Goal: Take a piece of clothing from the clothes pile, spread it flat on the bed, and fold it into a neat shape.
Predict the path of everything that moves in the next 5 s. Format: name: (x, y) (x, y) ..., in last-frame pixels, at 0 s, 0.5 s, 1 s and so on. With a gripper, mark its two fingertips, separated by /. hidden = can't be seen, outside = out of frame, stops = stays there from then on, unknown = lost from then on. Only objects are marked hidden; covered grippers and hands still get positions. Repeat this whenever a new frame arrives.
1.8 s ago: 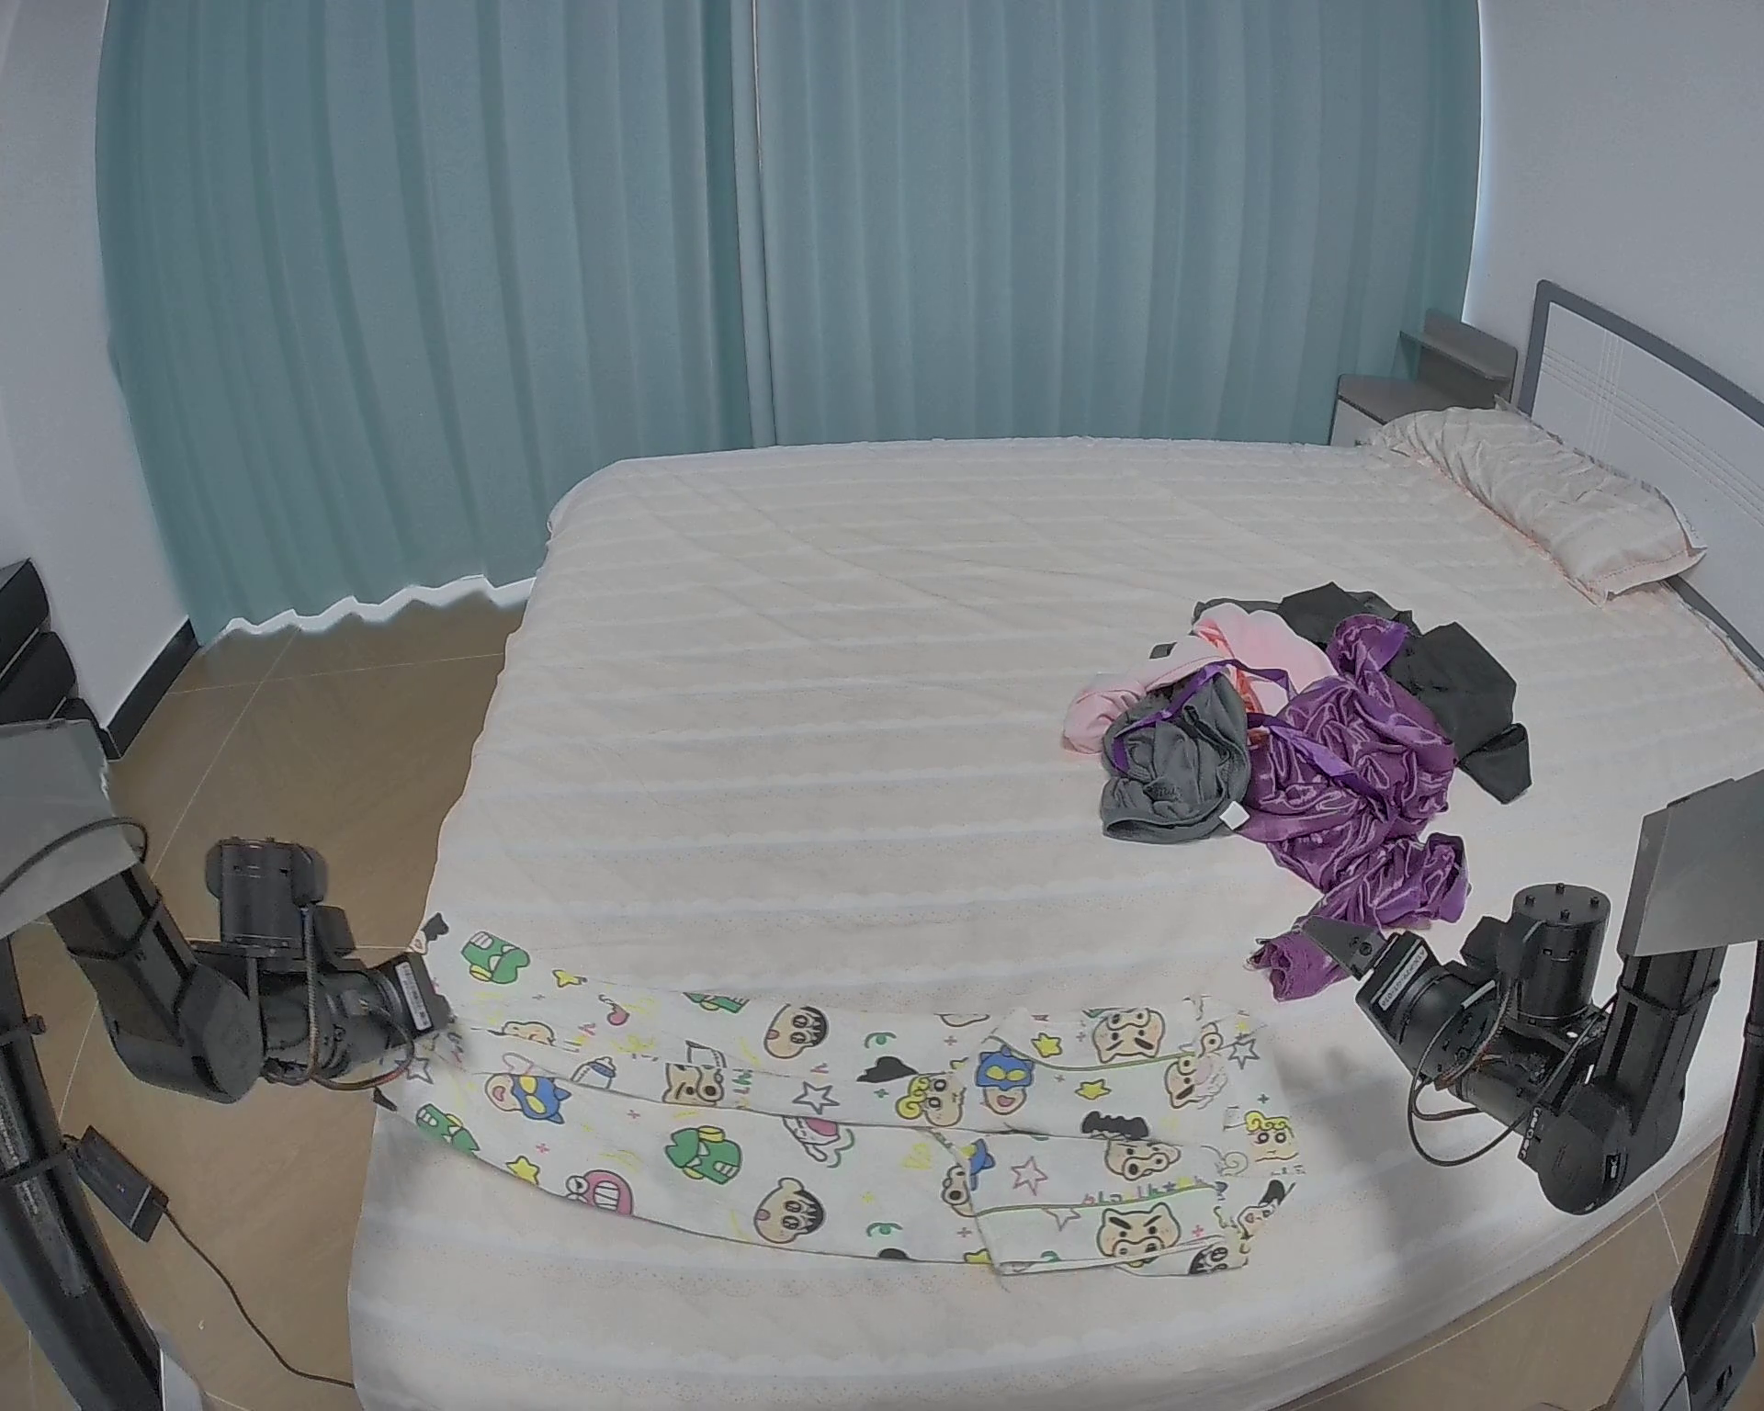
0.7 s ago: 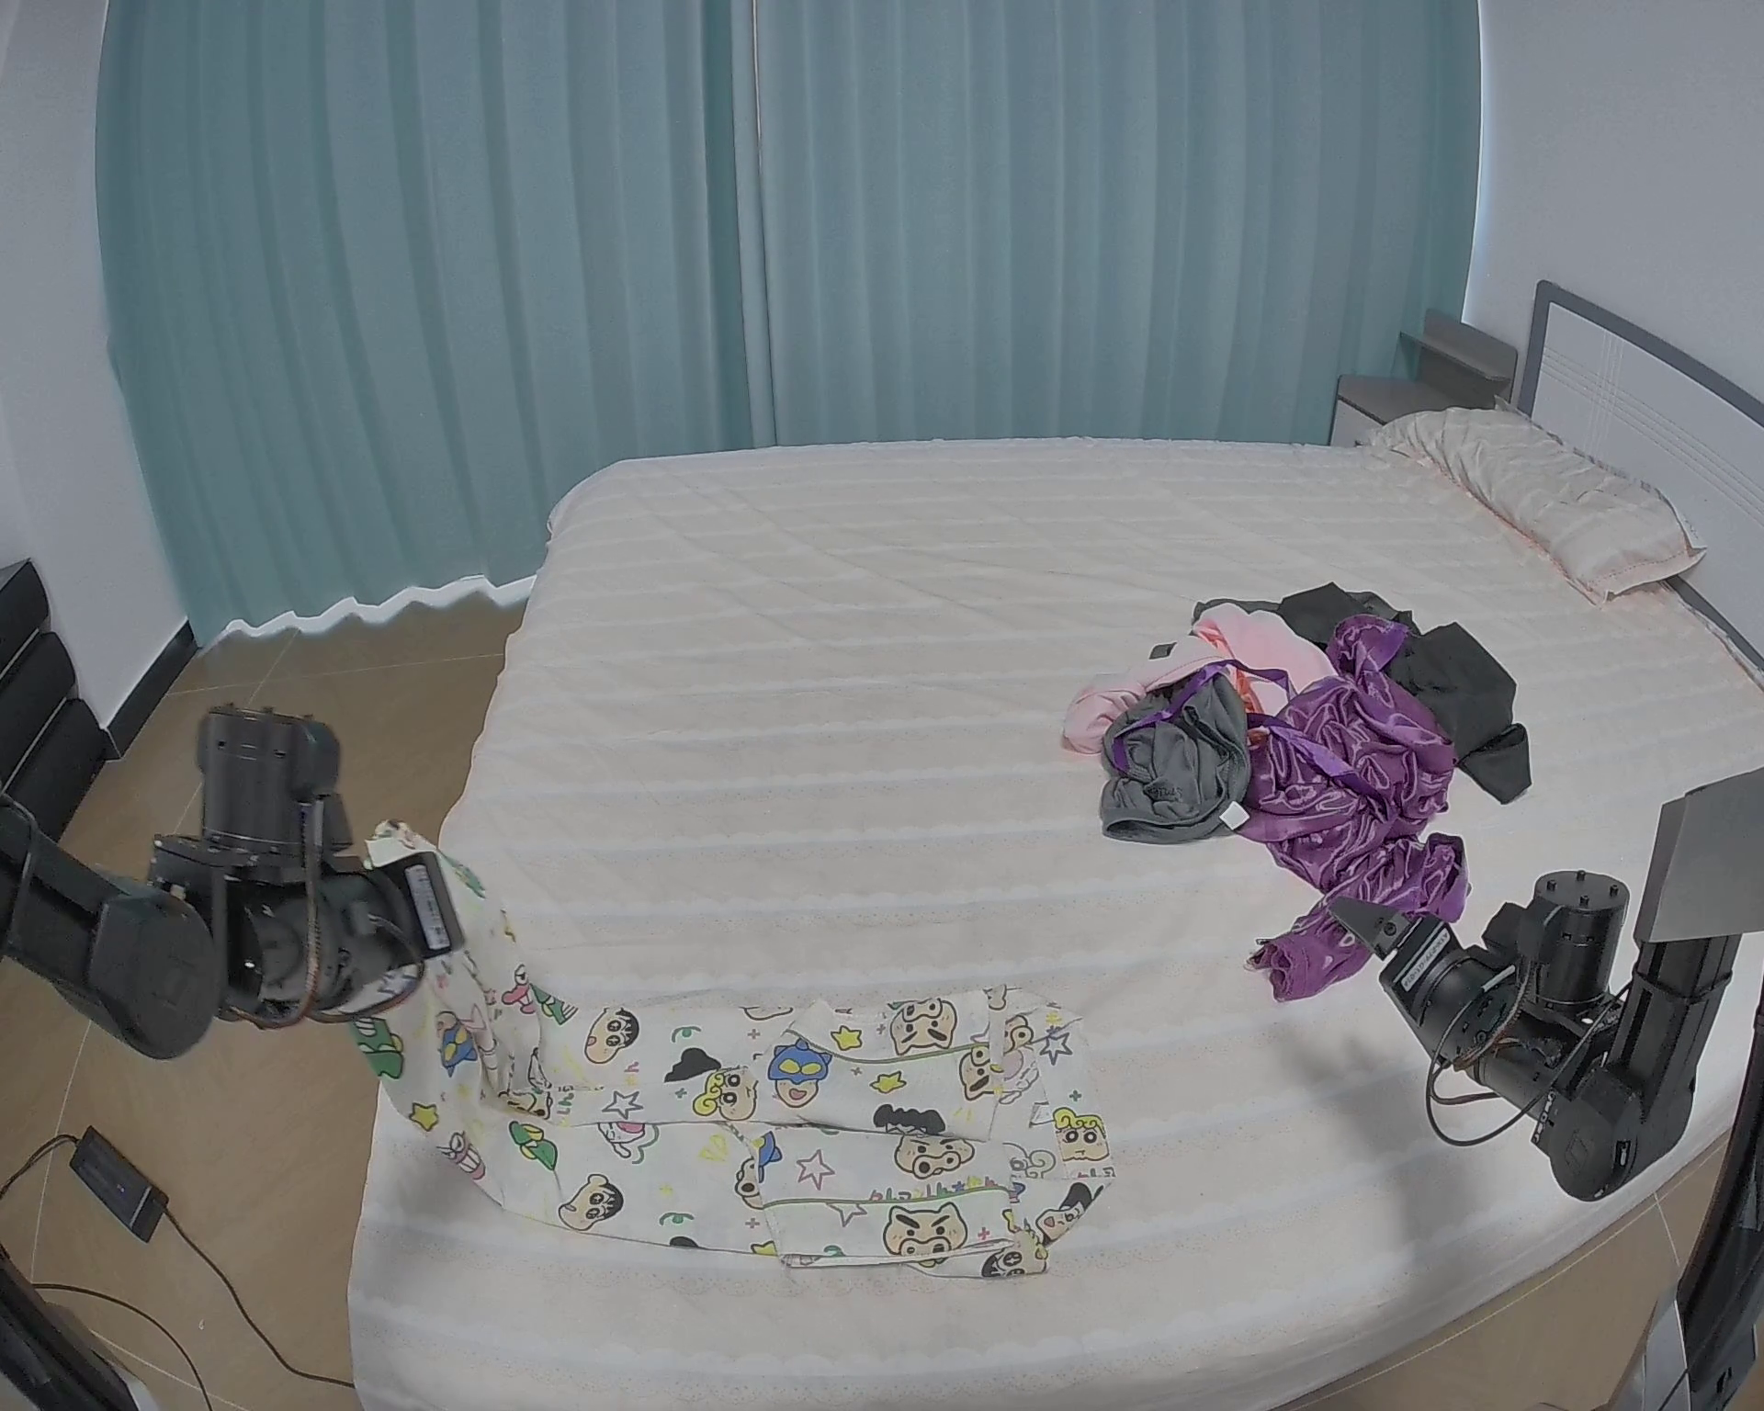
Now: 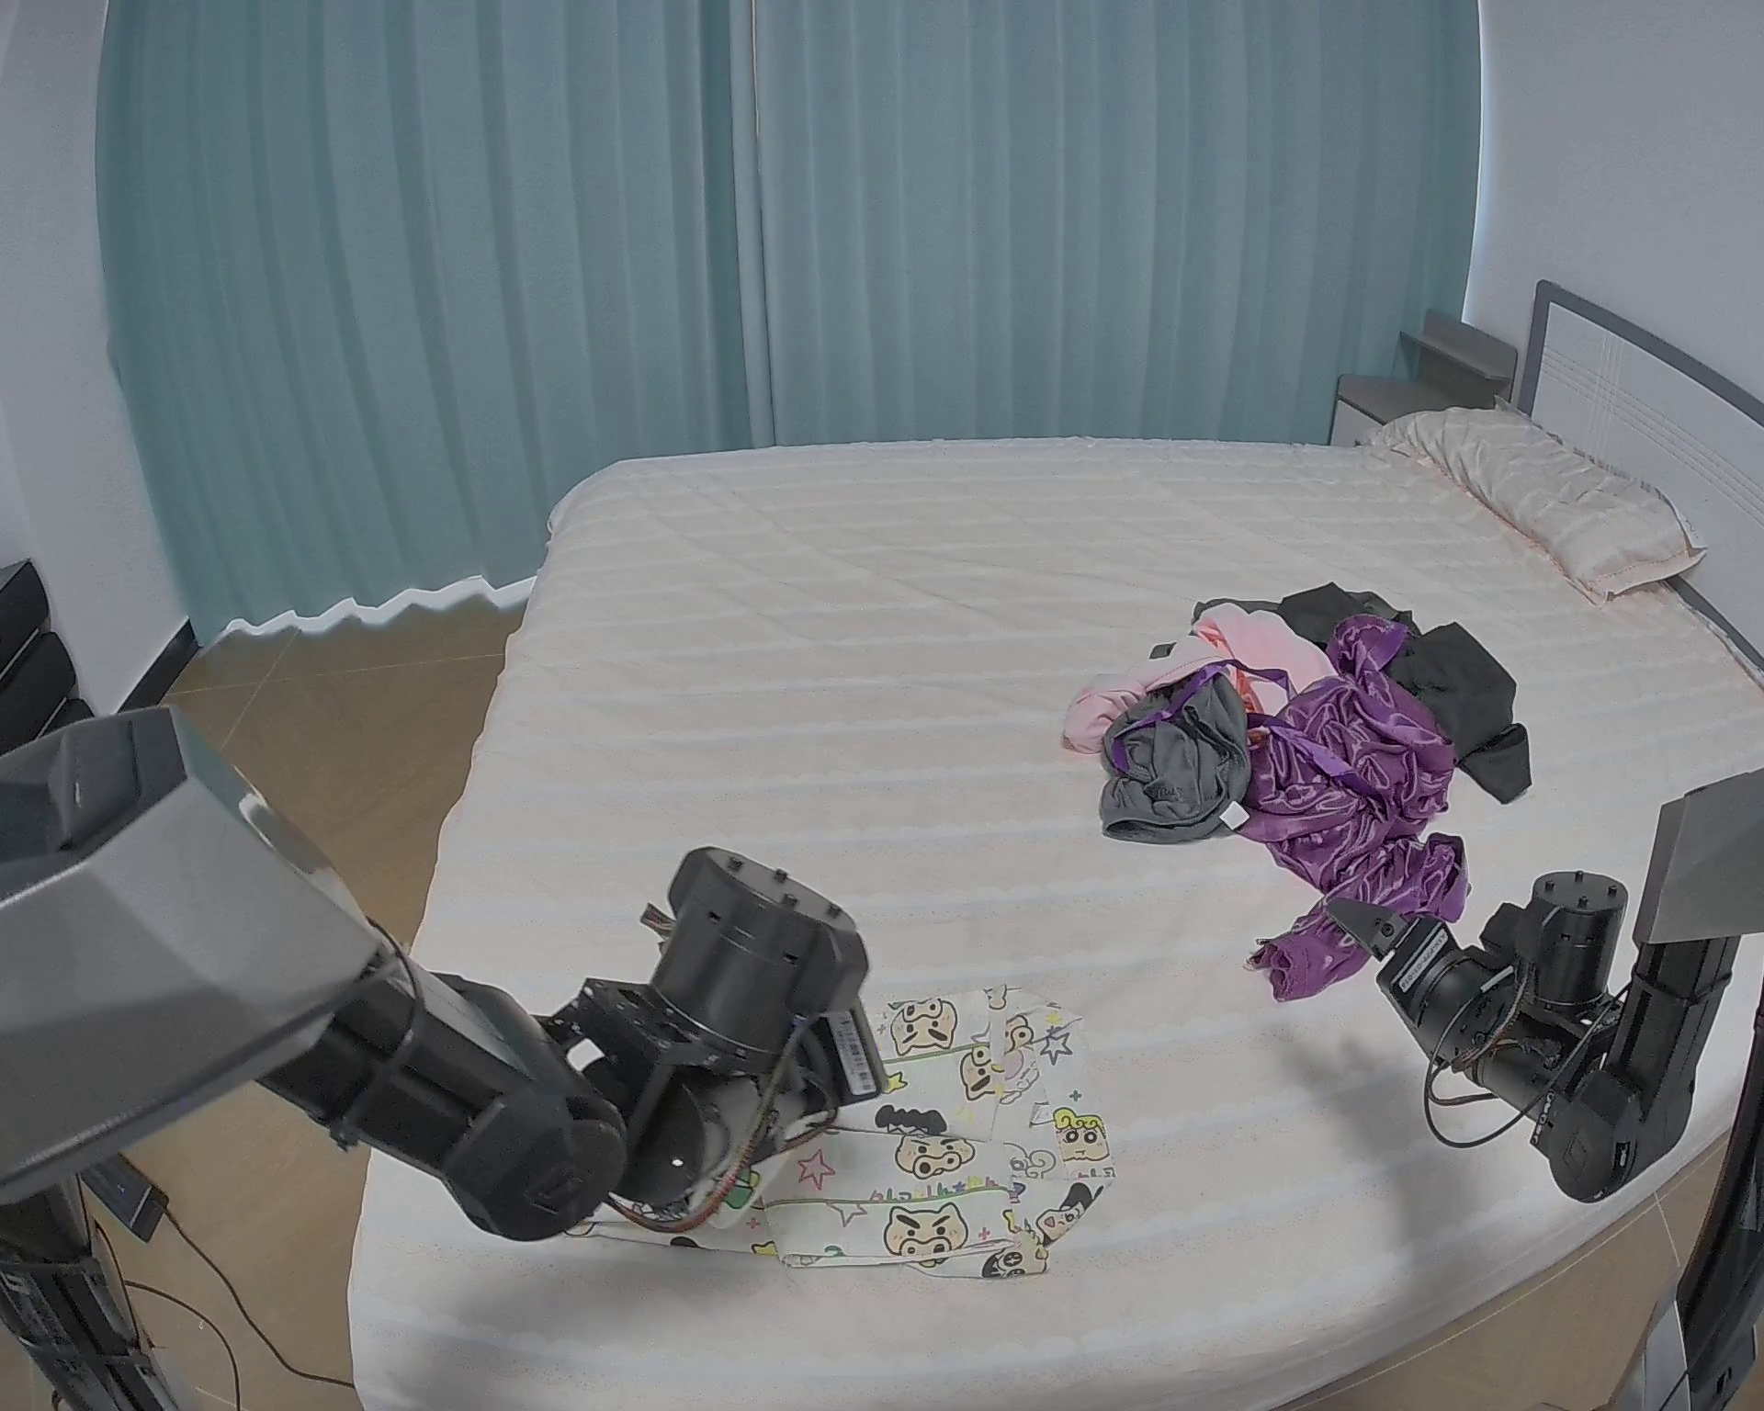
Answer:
white cartoon-print garment: (835, 1127) (863, 1130) (867, 1144) (868, 1146) (868, 1146) (868, 1146) (869, 1145) (871, 1142) stops
robot's left gripper: (808, 1038)/(817, 1035) (947, 1023)/(957, 1020) (892, 1090)/(1056, 1055) (808, 1048)/(977, 1001) (573, 1084)/(673, 984) (548, 1117)/(626, 1006) stops
robot's right gripper: (1334, 908)/(1388, 986) (1333, 910)/(1387, 987) (1329, 917)/(1384, 993) (1318, 926)/(1375, 1001) (1196, 973)/(1268, 1033) (1041, 1007)/(1139, 1032) (1014, 1052)/(1113, 1061) (1070, 1032)/(1075, 1032) (1081, 968)/(1086, 968) (1059, 947)/(1156, 966) (1052, 1091)/(1160, 1100)

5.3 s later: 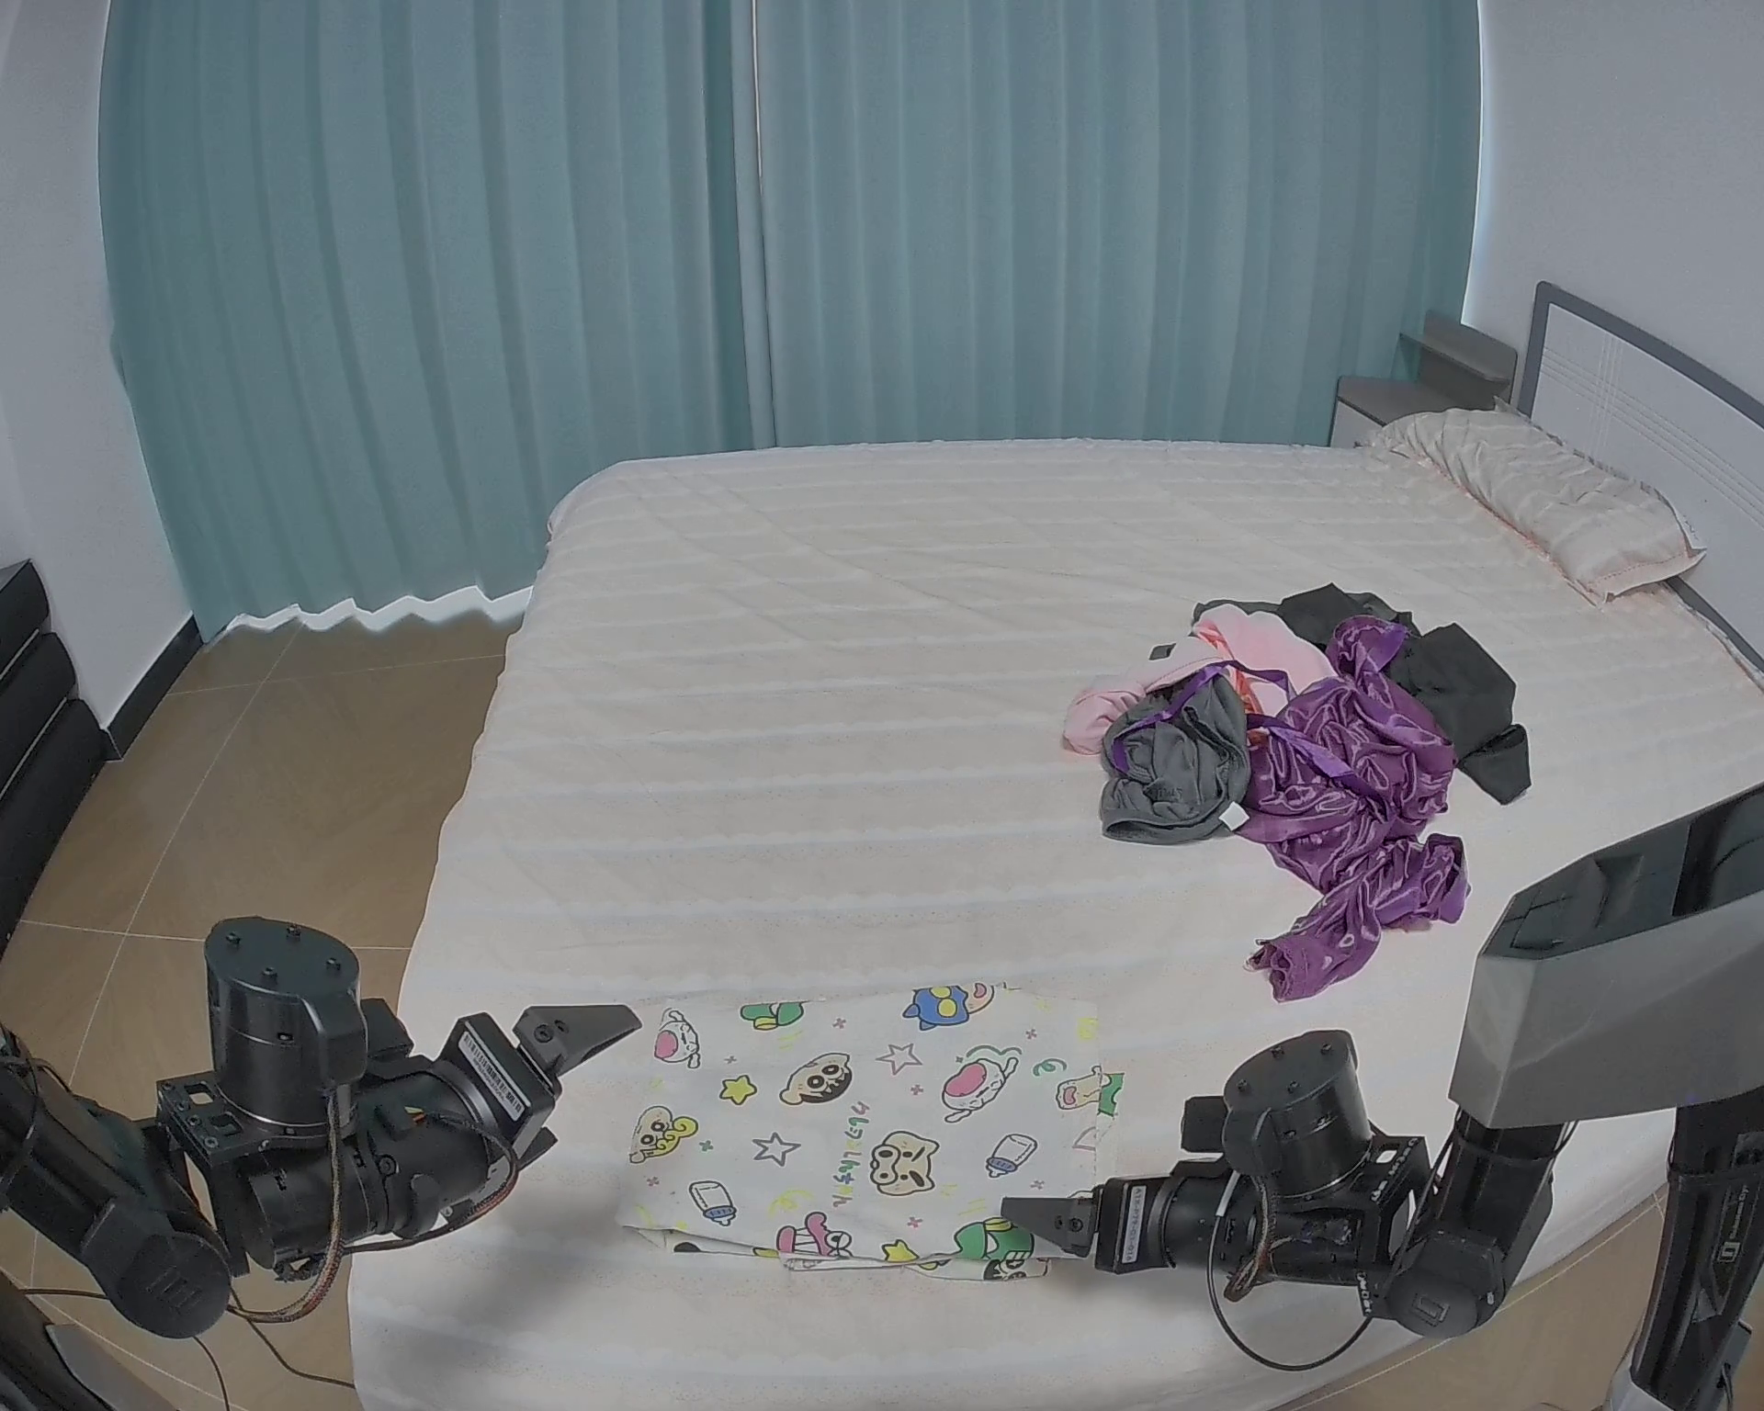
robot's left gripper: (550, 1131)/(629, 1022) (554, 1131)/(633, 1023) (554, 1132)/(633, 1024) (554, 1132)/(633, 1025) (555, 1133)/(634, 1025) (555, 1133)/(634, 1026) (555, 1136)/(635, 1029) (554, 1118)/(629, 1010) (575, 1124)/(652, 1026) (613, 1087)/(713, 1036) (636, 1103)/(740, 1070)
robot's right gripper: (1012, 1198)/(1127, 1191) (1040, 1211)/(1075, 1208) (1107, 1226)/(1112, 1225) (1108, 1238)/(1142, 1233) (1018, 1230)/(1128, 1215) (1069, 1236)/(1074, 1235) (1124, 1245)/(1129, 1244) (1011, 1136)/(1016, 1139) (1093, 1131)/(1097, 1132) (1077, 1176)/(1180, 1159) (1026, 1143)/(1125, 1135)

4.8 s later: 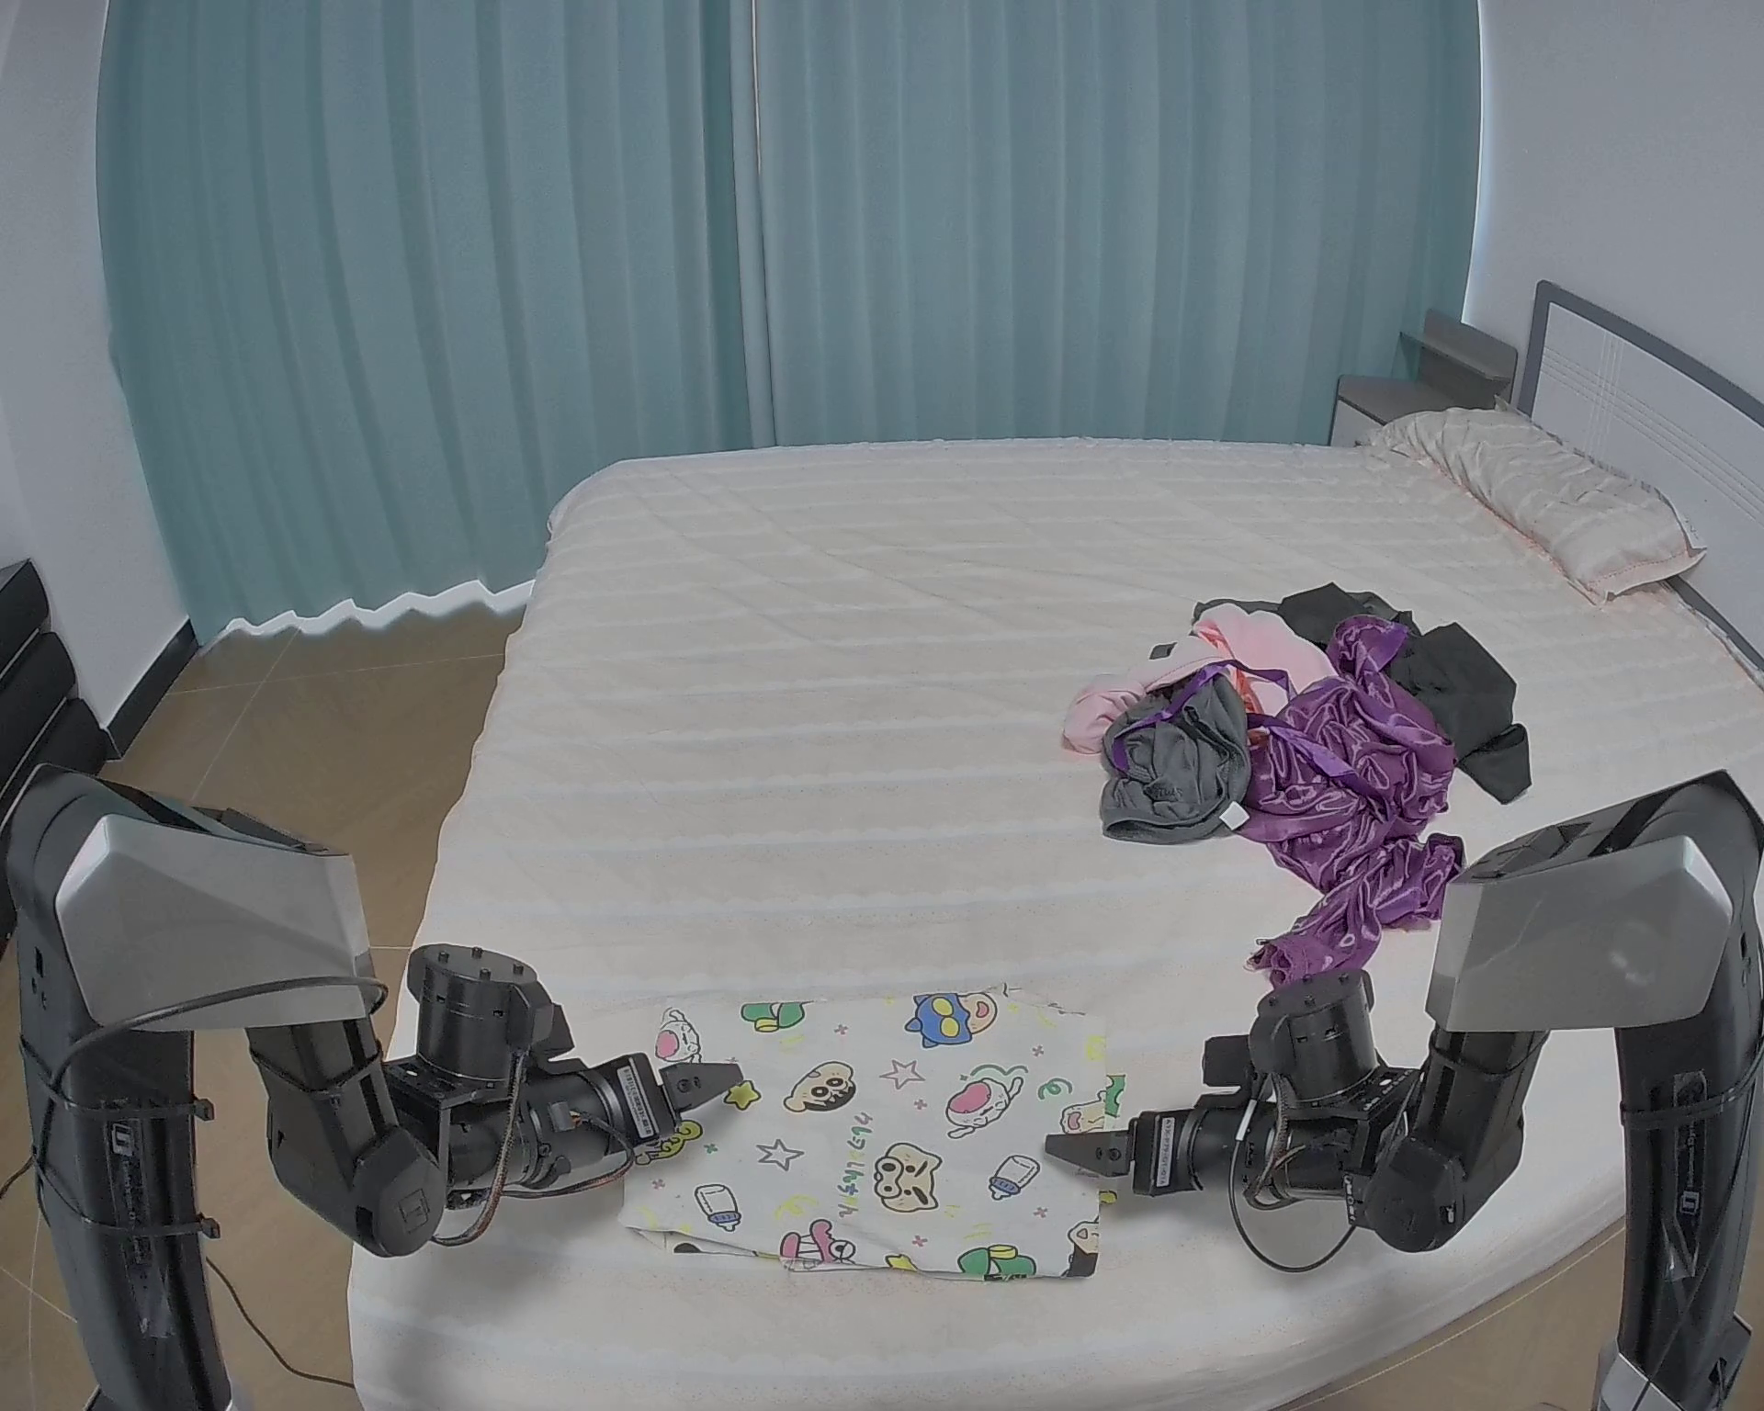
white cartoon-print garment: (877, 1135) (877, 1135) (882, 1135) (891, 1134) (900, 1133) (906, 1134) (912, 1135) (917, 1136) (921, 1138) (928, 1138) (925, 1152)
robot's left gripper: (630, 1107)/(733, 1071) (663, 1106)/(769, 1077) (719, 1097)/(729, 1093) (724, 1088)/(733, 1083) (733, 1096)/(743, 1091) (736, 1098)/(745, 1092) (743, 1107)/(752, 1102) (744, 1107)/(753, 1102) (747, 1110)/(757, 1106) (753, 1114)/(763, 1109) (743, 1122)/(774, 1107)
robot's right gripper: (1054, 1138)/(1153, 1130) (1001, 1147)/(1100, 1140) (1036, 1140)/(1042, 1140) (1063, 1115)/(1068, 1115) (1075, 1113)/(1080, 1113) (1093, 1101)/(1099, 1101) (1102, 1101)/(1107, 1101) (1105, 1096)/(1110, 1096) (1109, 1094)/(1114, 1095) (1115, 1090)/(1120, 1091) (1111, 1094)/(1135, 1097)

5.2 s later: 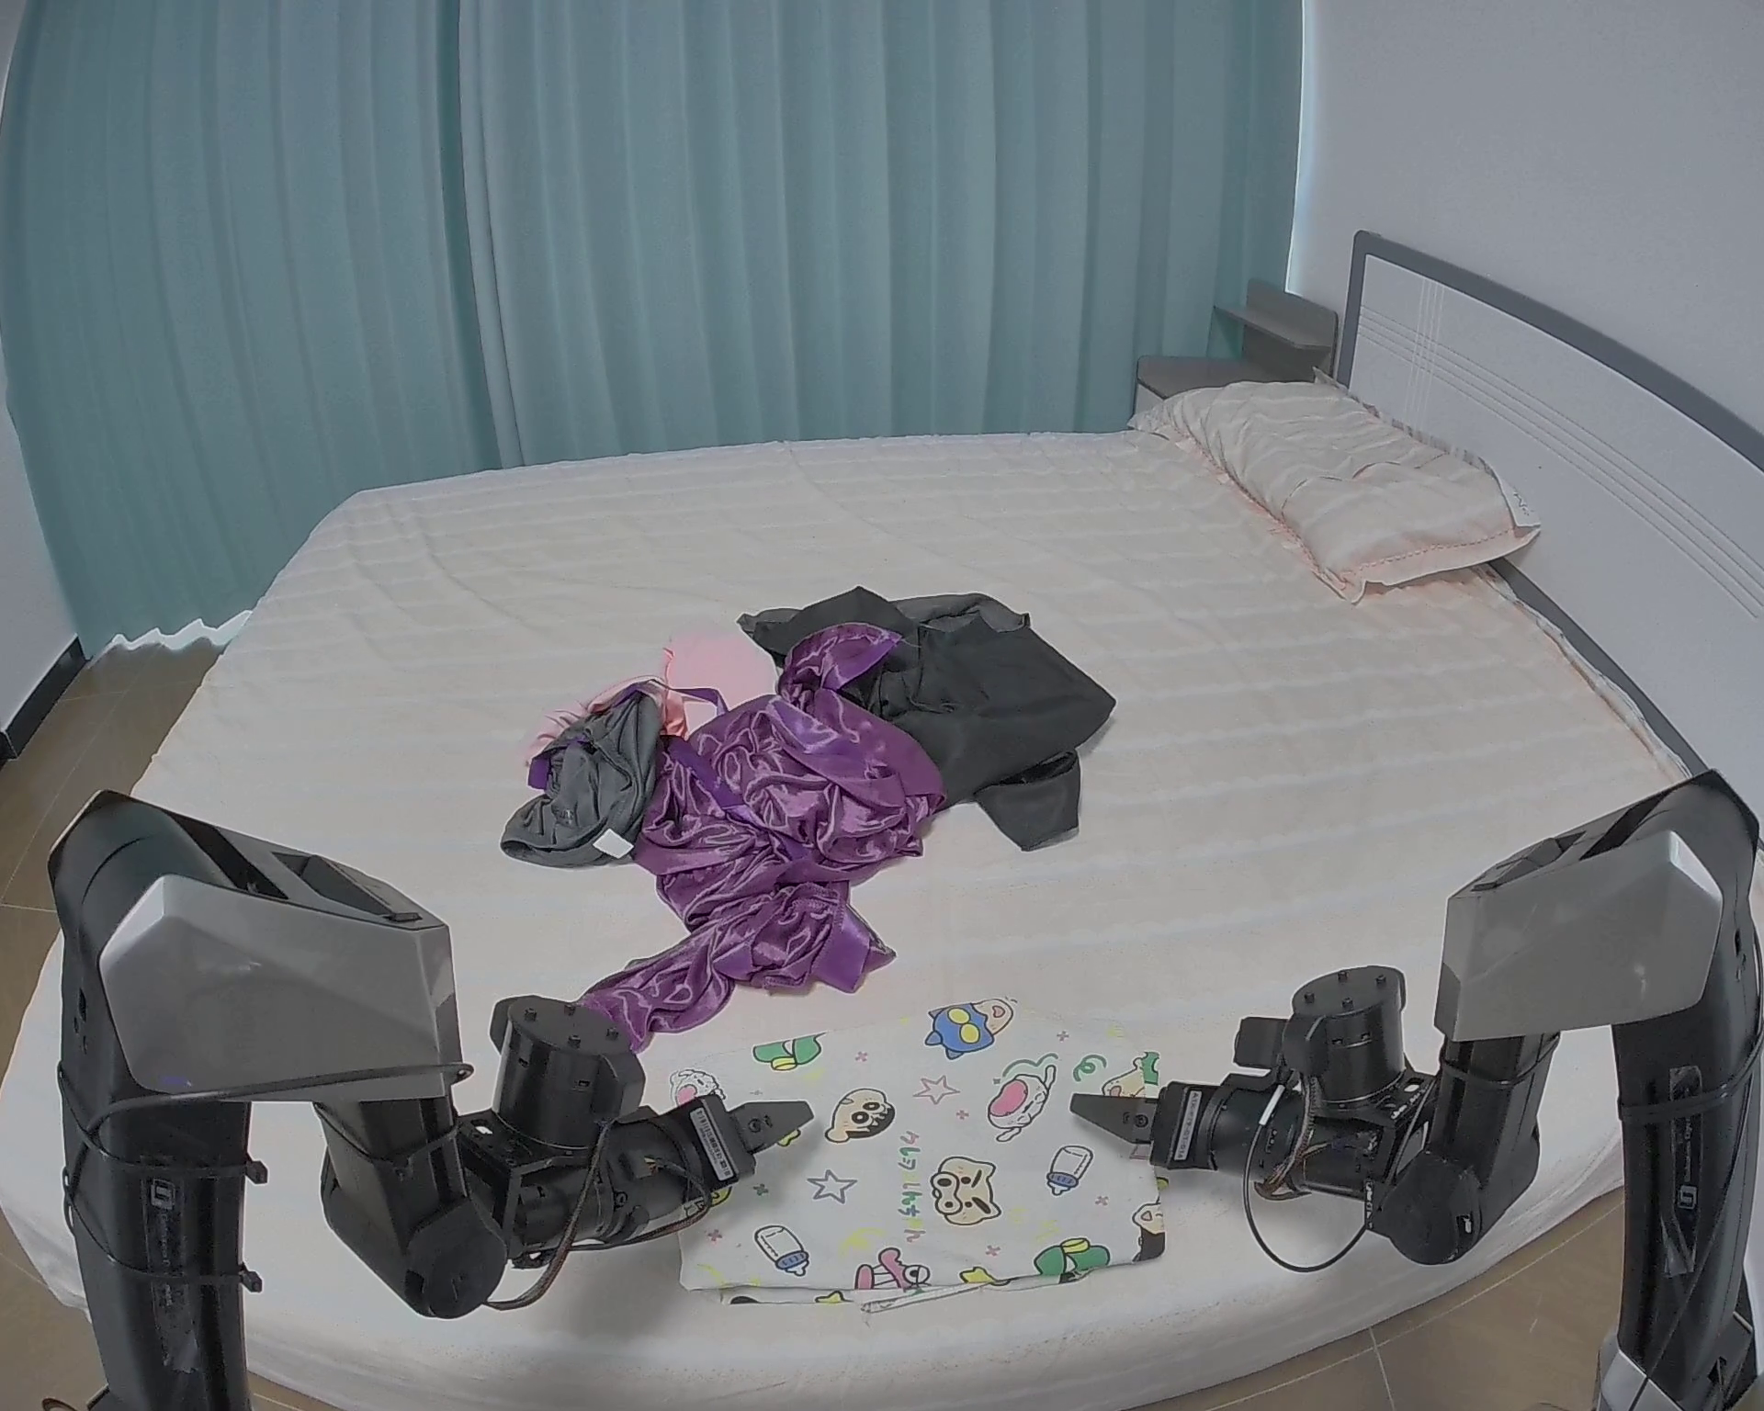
robot's left gripper: (704, 1155)/(801, 1110) (658, 1117)/(751, 1061) (658, 1115)/(750, 1058) (670, 1116)/(765, 1062) (708, 1087)/(798, 1025) (751, 1137)/(858, 1098) (748, 1153)/(857, 1119) (743, 1153)/(851, 1115) (743, 1153)/(851, 1116) (736, 1148)/(841, 1108) (697, 1084)/(796, 1034)
robot's right gripper: (1080, 1097)/(1168, 1104) (1105, 1169)/(1192, 1158) (1116, 1218)/(1150, 1211) (1167, 1255)/(1170, 1254) (1135, 1175)/(1214, 1150) (1114, 1039)/(1190, 1055) (1060, 1027)/(1143, 1044) (1094, 1029)/(1102, 1031) (1118, 986)/(1121, 988) (1099, 981)/(1158, 1003) (1148, 894)/(1232, 934)

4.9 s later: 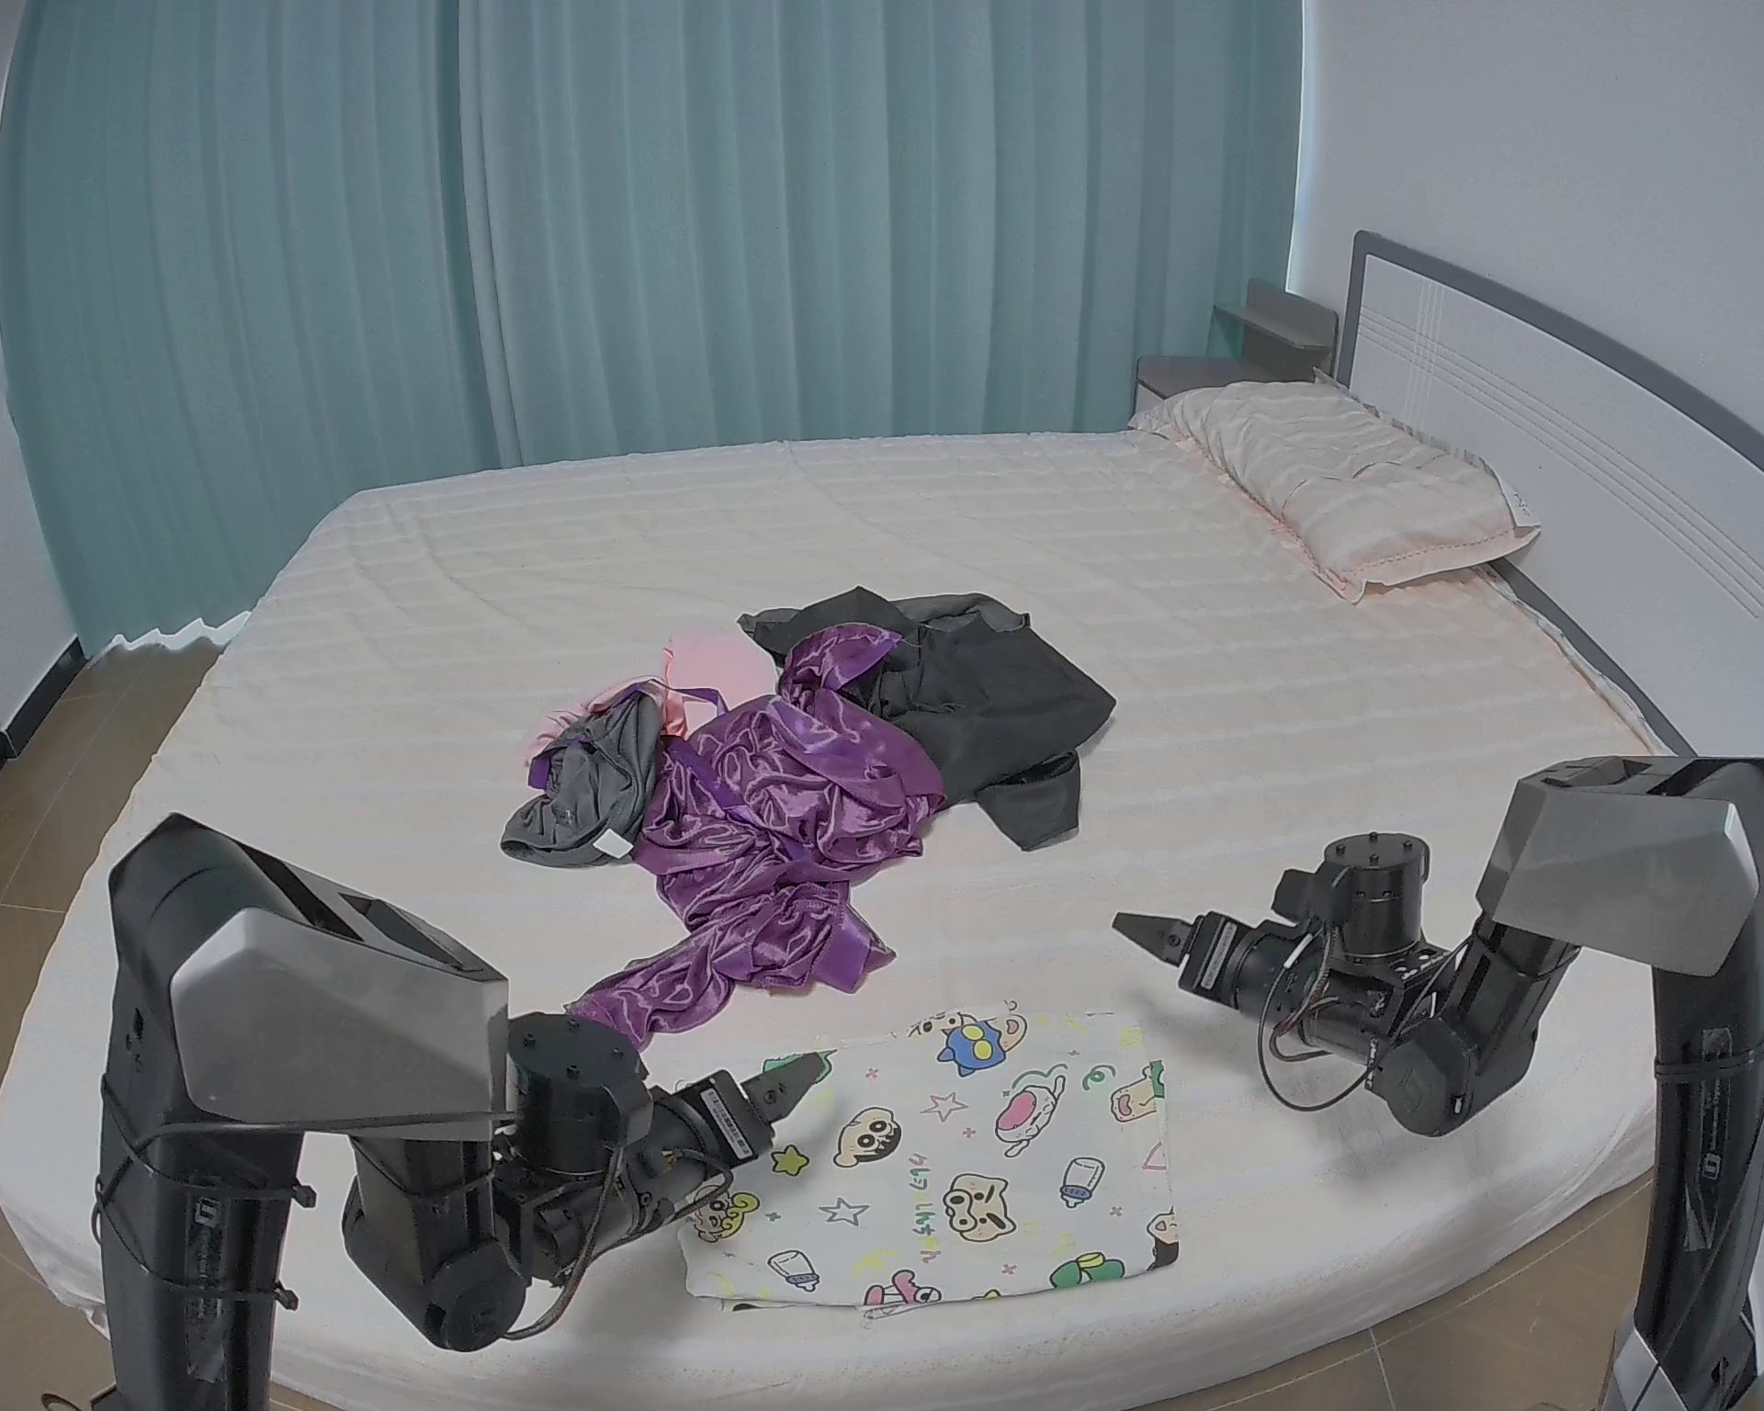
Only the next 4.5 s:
robot's left gripper: (708, 1106)/(809, 1059) (562, 918)/(660, 855) (360, 771)/(460, 695) (176, 848)/(259, 775) (67, 1014)/(133, 991) outside/(73, 1121) (73, 1166)/(199, 1235) (86, 1177)/(212, 1246) stops
robot's right gripper: (1126, 918)/(1210, 954) (1241, 789)/(1325, 834) (1395, 756)/(1477, 791) (1519, 810)/(1592, 828) (1561, 1095)/(1643, 1046) (1598, 1239)/(1698, 1151) (1641, 1196)/(1742, 1130) stops

